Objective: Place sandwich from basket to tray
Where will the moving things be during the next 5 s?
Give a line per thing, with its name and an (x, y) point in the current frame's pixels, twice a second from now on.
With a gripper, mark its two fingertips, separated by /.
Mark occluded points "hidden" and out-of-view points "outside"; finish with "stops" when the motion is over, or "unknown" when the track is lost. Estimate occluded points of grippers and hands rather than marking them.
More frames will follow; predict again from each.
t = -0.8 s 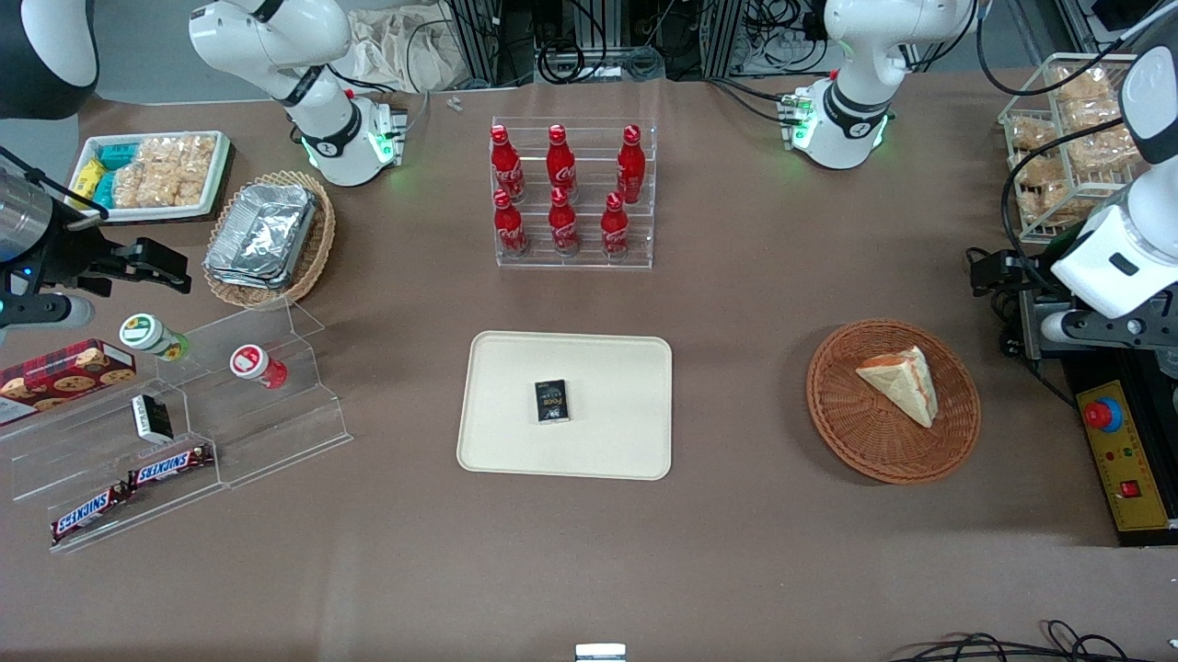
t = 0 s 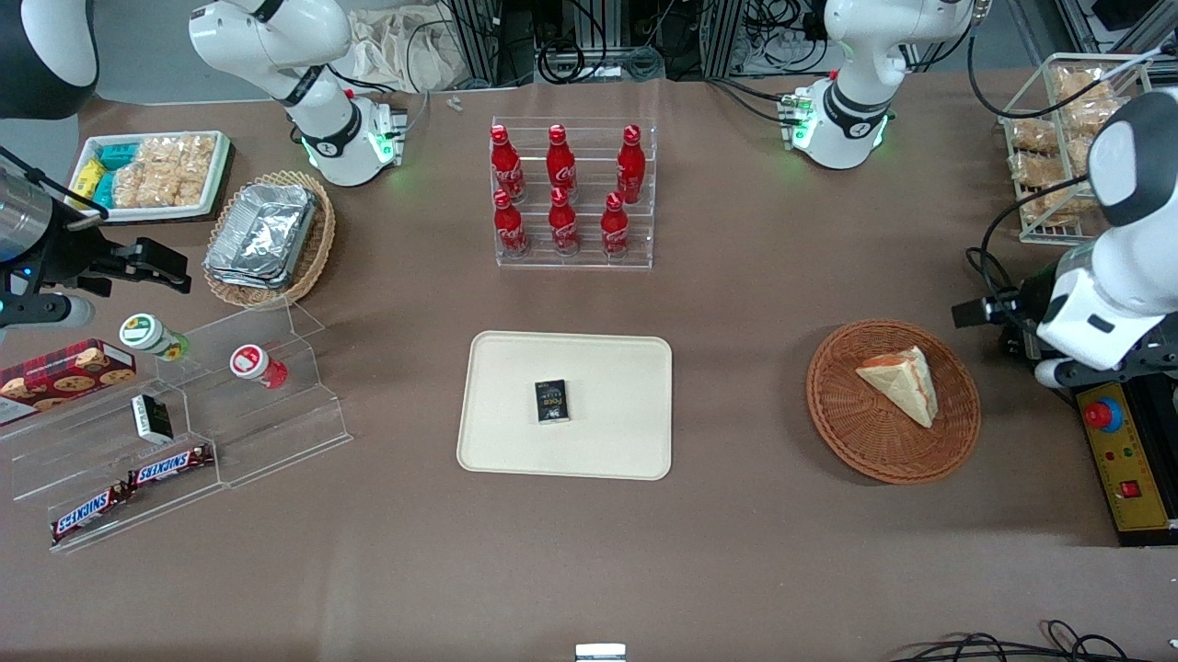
triangular wrapped sandwich: (904, 383) (904, 383) (904, 383) (904, 383) (904, 383) (904, 383) hidden hidden hidden (646, 414) (646, 414)
gripper: (960, 332)/(1026, 319) (924, 378)/(968, 346) (905, 381)/(943, 350) (901, 386)/(936, 354) (884, 390)/(906, 367) (896, 372)/(909, 361) (827, 344)/(840, 339) (688, 362)/(700, 361) (650, 388)/(661, 386) (638, 395)/(653, 392) (623, 399)/(670, 391)

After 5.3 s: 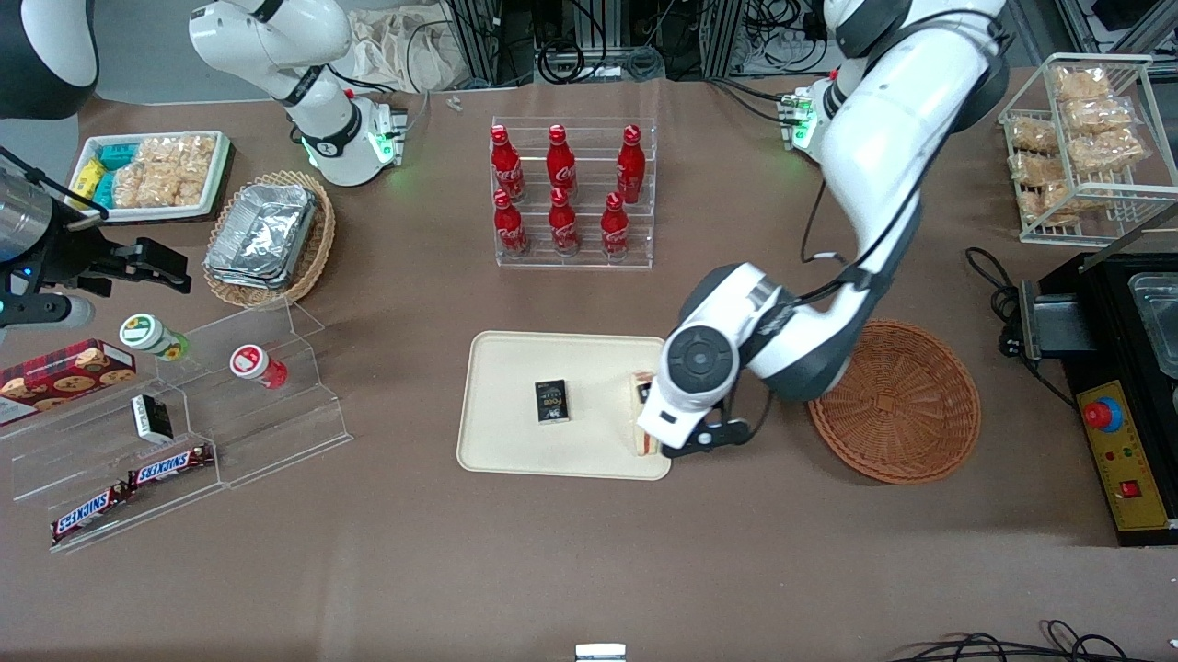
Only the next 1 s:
gripper: (663, 401)/(715, 386) (761, 375)/(822, 363) (883, 338)/(949, 336)

